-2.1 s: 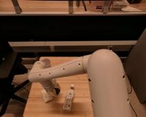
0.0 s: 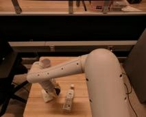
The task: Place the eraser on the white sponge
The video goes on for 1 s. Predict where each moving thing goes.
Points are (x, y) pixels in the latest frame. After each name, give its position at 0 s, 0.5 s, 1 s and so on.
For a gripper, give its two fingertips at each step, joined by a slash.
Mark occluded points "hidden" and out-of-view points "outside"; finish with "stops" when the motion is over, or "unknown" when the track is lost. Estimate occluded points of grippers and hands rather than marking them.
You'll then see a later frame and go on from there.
small eraser: (54, 96) (54, 96) (47, 94)
robot gripper: (52, 97)/(57, 96) (52, 97)/(57, 96) (44, 95)/(51, 94)

